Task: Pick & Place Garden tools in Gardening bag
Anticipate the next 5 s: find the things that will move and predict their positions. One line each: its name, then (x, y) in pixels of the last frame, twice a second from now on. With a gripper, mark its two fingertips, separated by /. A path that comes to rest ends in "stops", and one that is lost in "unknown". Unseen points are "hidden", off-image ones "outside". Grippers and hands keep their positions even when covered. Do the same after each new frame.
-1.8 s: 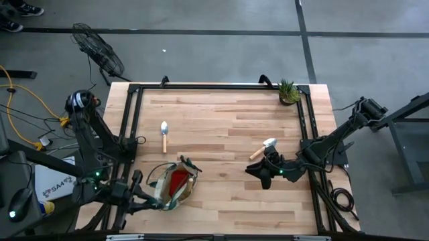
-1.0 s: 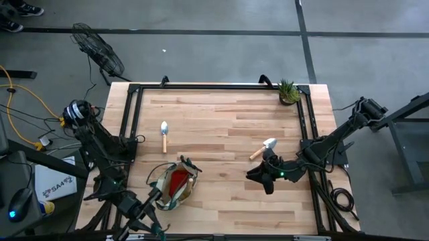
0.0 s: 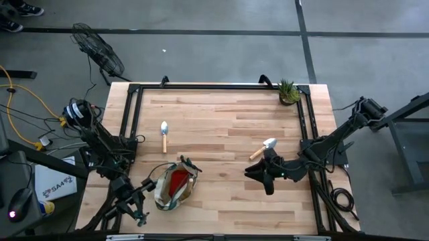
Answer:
green-handled pruning shears: (143, 218) (144, 217) (148, 213) (153, 209) (157, 206) (155, 208) (151, 212) (154, 214) (157, 216) (162, 213) (167, 210)
robot's left gripper: (139, 217)/(135, 220) (139, 216)/(135, 219) (147, 210)/(143, 213) (152, 206)/(148, 209) (154, 204)/(151, 207) (152, 206)/(149, 209) (149, 211)/(145, 214) (152, 216)/(148, 219) (157, 216)/(153, 218) (162, 212)/(160, 215) (166, 209)/(164, 213)
robot's right gripper: (245, 174)/(245, 171) (256, 169)/(255, 164) (270, 159)/(267, 155) (280, 153)/(277, 149) (281, 149)/(278, 145) stops

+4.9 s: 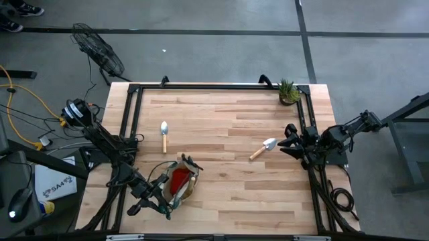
robot's left gripper: (166, 210)/(163, 213) (169, 206)/(166, 210) (171, 203)/(167, 208) (171, 199)/(168, 204) (166, 202)/(162, 207) (160, 199)/(154, 203) (173, 181)/(171, 186) (175, 163)/(176, 168) (180, 167)/(183, 170) (172, 157)/(174, 161) (170, 157)/(174, 164)

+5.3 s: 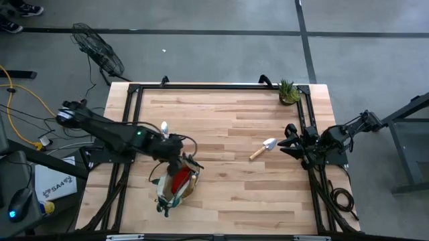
canvas gardening bag: (178, 183) (182, 177) (185, 171) (189, 165) (204, 143) (196, 139) (195, 141) stops
green-handled pruning shears: (164, 207) (168, 201) (172, 196) (176, 190) (206, 172) (206, 162) (203, 163) stops
robot's left gripper: (175, 154)/(181, 164) (177, 156)/(183, 164) (182, 160)/(182, 160) (193, 145)/(193, 145) (202, 122)/(202, 122) (191, 122)/(191, 122) (185, 129)/(185, 129) stops
robot's right gripper: (280, 149)/(277, 145) (280, 149)/(277, 145) (280, 149)/(277, 145) (280, 149)/(277, 145) (280, 149)/(277, 145) (280, 149)/(277, 145) (280, 149)/(278, 144) (282, 139)/(279, 137) (267, 136)/(266, 134) (227, 142)/(228, 140) (211, 147)/(215, 145)

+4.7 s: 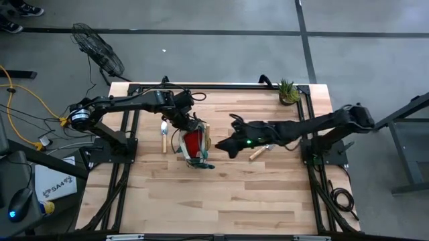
canvas gardening bag: (194, 143) (194, 143) (194, 143) (194, 143) (194, 143) (194, 143) (195, 143) (199, 143) (206, 143) (214, 133) (218, 126)
green-handled pruning shears: (202, 165) (202, 165) (202, 165) (202, 165) (202, 165) (202, 165) (204, 165) (211, 163) (226, 159) (234, 140) (240, 127)
robot's left gripper: (188, 129)/(188, 129) (187, 129)/(189, 130) (185, 128)/(190, 133) (179, 116)/(185, 123) (166, 107)/(172, 115) (162, 106)/(167, 114) (161, 107)/(167, 114) (161, 107)/(167, 114) (165, 107)/(170, 115) (169, 107)/(174, 114) (176, 105)/(181, 111)
robot's right gripper: (216, 146)/(218, 144) (210, 147)/(215, 145) (208, 143)/(213, 142) (202, 145)/(209, 144) (202, 151)/(210, 150) (198, 154)/(206, 154) (202, 156)/(205, 155) (209, 152)/(209, 152) (222, 149)/(222, 149) (229, 132)/(229, 132) (233, 119)/(233, 119)

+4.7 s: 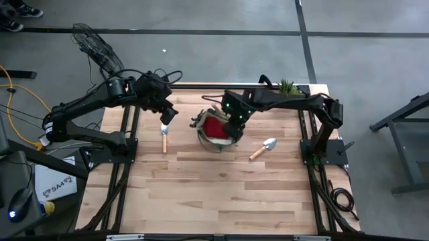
canvas gardening bag: (217, 129) (219, 123) (219, 119) (221, 113) (224, 110) (226, 107) stops
green-handled pruning shears: (237, 133) (241, 123) (241, 120) (243, 116) (243, 115) stops
robot's left gripper: (173, 105)/(178, 112) (176, 104)/(181, 111) (178, 102)/(183, 108) (180, 100)/(185, 107) (180, 101)/(185, 107) (180, 102)/(185, 109) (180, 104)/(184, 110) (180, 104)/(184, 110) (180, 103)/(184, 110) (179, 100)/(183, 109) (180, 109)/(183, 117)
robot's right gripper: (231, 125)/(231, 125) (234, 115)/(234, 114) (232, 112)/(232, 112) (233, 106)/(233, 106) (234, 105)/(234, 105) (237, 104)/(238, 104) (236, 104)/(239, 103) (237, 97)/(243, 95) (229, 109)/(234, 104) (223, 131)/(223, 131) (220, 130)/(220, 130)

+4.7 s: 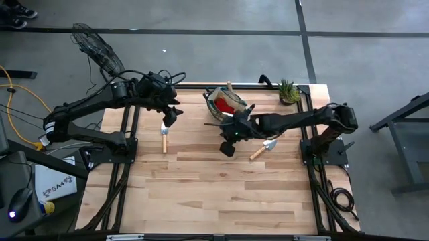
robot's left gripper: (180, 103)/(183, 112) (180, 109)/(183, 117) (180, 110)/(183, 118) (180, 110)/(183, 118) (181, 110)/(184, 118) (181, 111)/(184, 118) (189, 108)/(191, 116) (187, 117)/(187, 124) (175, 116)/(175, 124) stops
robot's right gripper: (221, 134)/(221, 134) (222, 122)/(222, 122) (222, 106)/(222, 106) (226, 103)/(226, 102) (226, 97)/(226, 97) (236, 110)/(238, 105) (253, 144)/(251, 134) (255, 156)/(252, 147) (255, 160)/(251, 151) (256, 164)/(252, 156) (256, 163)/(253, 157)

